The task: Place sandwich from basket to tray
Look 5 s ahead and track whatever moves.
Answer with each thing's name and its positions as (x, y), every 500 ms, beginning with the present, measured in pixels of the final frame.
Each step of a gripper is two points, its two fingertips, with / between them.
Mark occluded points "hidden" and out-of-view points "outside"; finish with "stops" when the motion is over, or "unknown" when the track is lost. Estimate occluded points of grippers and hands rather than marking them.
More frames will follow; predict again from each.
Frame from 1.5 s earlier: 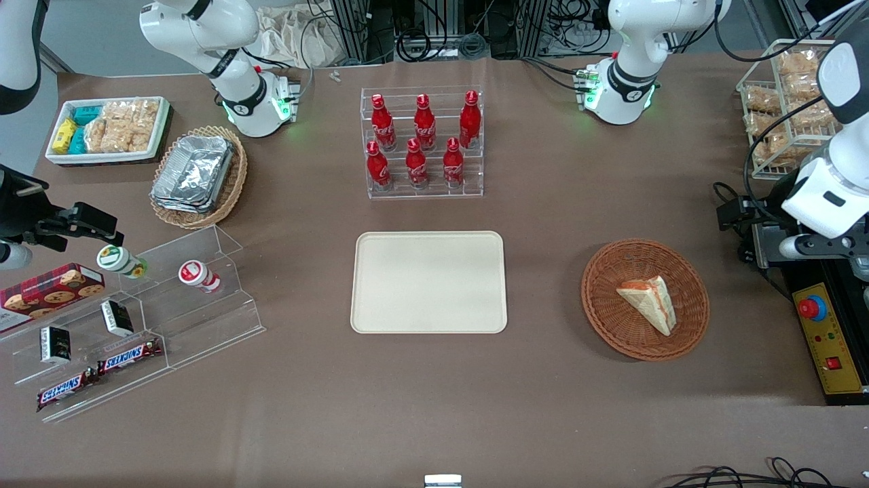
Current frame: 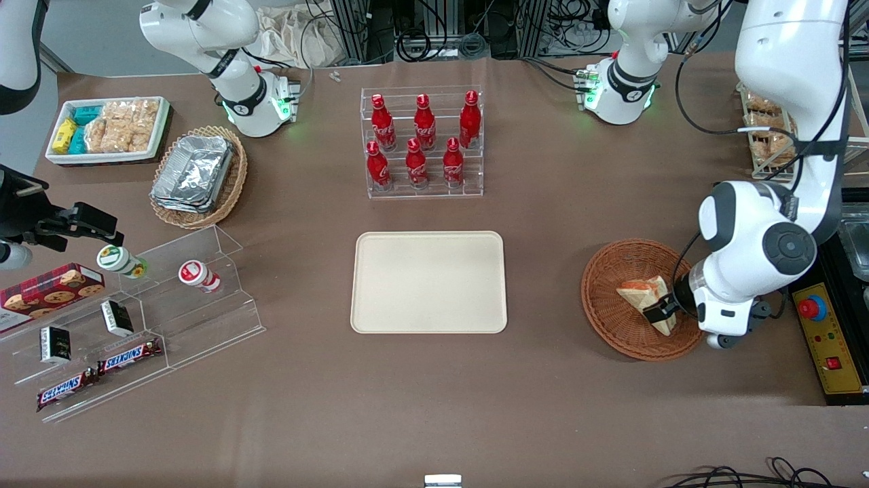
wrapped triangular sandwich: (649, 301) (649, 301) (647, 303) (656, 306) (669, 307) (620, 297) (525, 311) (494, 300) (483, 284) (478, 279) (477, 277)
gripper: (652, 318)/(681, 295) (650, 314)/(677, 290) (643, 317)/(666, 293) (648, 316)/(654, 307) (684, 311)/(690, 303) (633, 298)/(640, 292) (509, 300)/(517, 298) (486, 294)/(494, 293) (478, 275)/(486, 275) (468, 271)/(493, 271) (474, 279)/(512, 272)

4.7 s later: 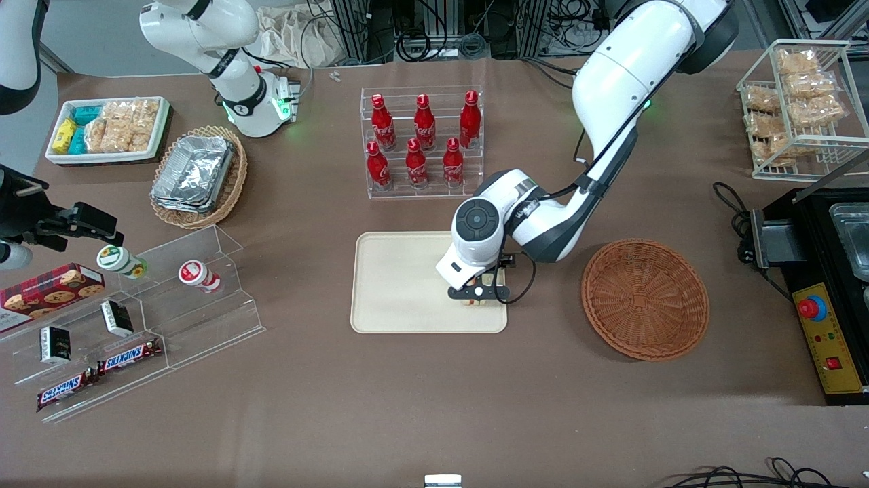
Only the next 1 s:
gripper: (464, 272)/(498, 271) (509, 292)/(549, 279) (628, 279)/(673, 257)

